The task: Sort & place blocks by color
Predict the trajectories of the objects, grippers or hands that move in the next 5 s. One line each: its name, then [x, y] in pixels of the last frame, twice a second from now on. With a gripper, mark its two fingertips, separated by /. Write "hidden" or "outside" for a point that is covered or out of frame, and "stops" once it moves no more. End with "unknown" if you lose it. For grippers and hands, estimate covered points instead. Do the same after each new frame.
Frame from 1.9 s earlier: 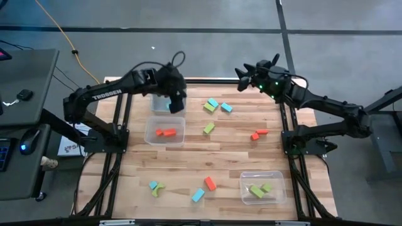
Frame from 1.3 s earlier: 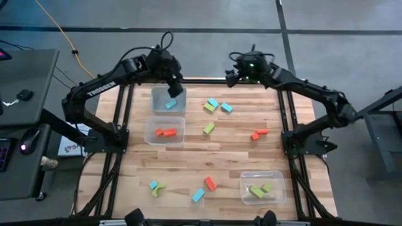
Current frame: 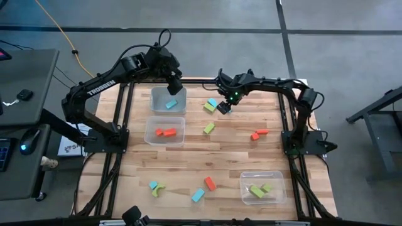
blue rectangular block: [226, 107] [226, 107] [226, 107] [226, 107] [225, 107] [222, 104] [211, 95] [201, 85] hidden hidden hidden
robot's left gripper: [177, 70]/[181, 76] [177, 70]/[181, 76] [178, 70]/[181, 76] [178, 70]/[181, 76] [178, 70]/[181, 76] [177, 70]/[181, 76] [172, 70]/[176, 74] [174, 75]/[178, 76] [182, 81]/[186, 82] [185, 87]/[189, 89] [188, 90]/[191, 92]
robot's right gripper: [224, 110]/[230, 104] [225, 110]/[231, 105] [226, 112]/[232, 107] [226, 112]/[232, 108] [228, 112]/[231, 109] [227, 110]/[229, 108] [213, 100]/[216, 97] [203, 89]/[205, 86] [197, 93]/[198, 89] stops

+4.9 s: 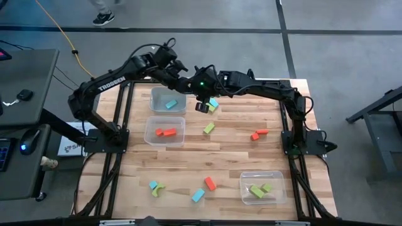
robot's left gripper: [188, 90]/[191, 92] [190, 88]/[192, 90] [192, 88]/[192, 88] [193, 87]/[193, 87] [193, 87]/[193, 87] [187, 79]/[187, 80] [172, 82]/[172, 82] [168, 96]/[169, 97] [165, 99]/[166, 99] stops
robot's right gripper: [196, 94]/[197, 90] [194, 93]/[196, 89] [195, 92]/[196, 88] [195, 91]/[197, 85] [194, 92]/[197, 83] [198, 86]/[201, 76] [203, 81]/[207, 72] stops

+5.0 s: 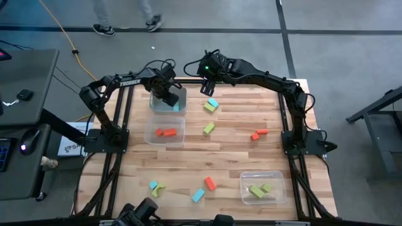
robot's left gripper: [164, 99]/[168, 101] [163, 92]/[167, 94] [163, 88]/[166, 90] [165, 91]/[169, 94] [167, 98]/[170, 101] stops
robot's right gripper: [204, 79]/[208, 70] [205, 82]/[209, 73] [202, 96]/[206, 88] [207, 116]/[209, 106] [212, 128]/[211, 119] [212, 133]/[208, 124] [208, 132]/[204, 124] [209, 132]/[205, 124] [210, 132]/[206, 125] [210, 132]/[207, 127] [205, 128]/[205, 125]

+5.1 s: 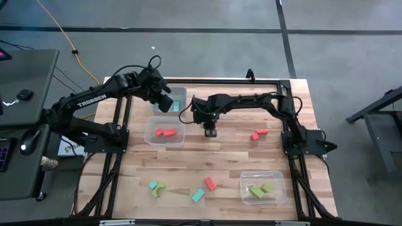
robot's right gripper: [206, 128]/[205, 124] [207, 127]/[207, 123] [221, 121]/[222, 117] [241, 118]/[244, 115] [254, 142]/[257, 139] [257, 169]/[259, 166] [260, 184]/[262, 181] [263, 189]/[265, 185] [263, 188]/[265, 185] [264, 191]/[267, 185] [262, 192]/[266, 186]

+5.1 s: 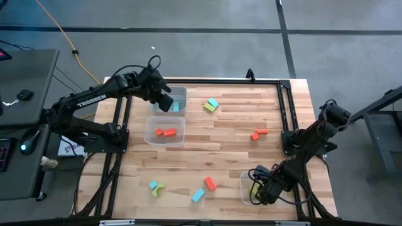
robot's left gripper: [168, 100]/[172, 102] [166, 100]/[171, 104] [165, 105]/[170, 110] [163, 121]/[168, 127] [161, 140]/[166, 146] [153, 156]/[159, 162] [150, 169]/[157, 174] [152, 180]/[160, 186] [149, 178]/[156, 184] stops
robot's right gripper: [261, 191]/[265, 185] [260, 184]/[265, 178] [254, 173]/[260, 167] [251, 164]/[256, 158] [248, 156]/[253, 149] [246, 152]/[251, 145] [242, 149]/[247, 143] stops

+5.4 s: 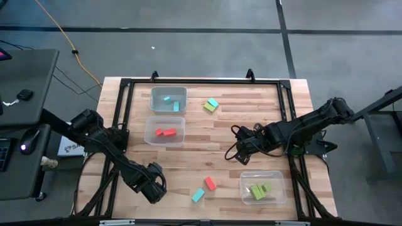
robot's left gripper: [148, 181]/[154, 188] [147, 181]/[154, 188] [148, 181]/[154, 188] [152, 181]/[157, 186] [152, 183]/[154, 185] [161, 175]/[163, 177] [174, 138]/[176, 140] [174, 103]/[176, 105] [166, 88]/[168, 90] [167, 93]/[168, 94] [173, 95]/[175, 97]
robot's right gripper: [239, 148]/[244, 141] [239, 148]/[244, 141] [239, 148]/[244, 141] [239, 148]/[244, 141] [239, 148]/[244, 141] [239, 148]/[243, 142] [237, 146]/[242, 140] [233, 139]/[238, 134] [230, 132]/[236, 128] [229, 128]/[236, 124] [229, 126]/[236, 123]

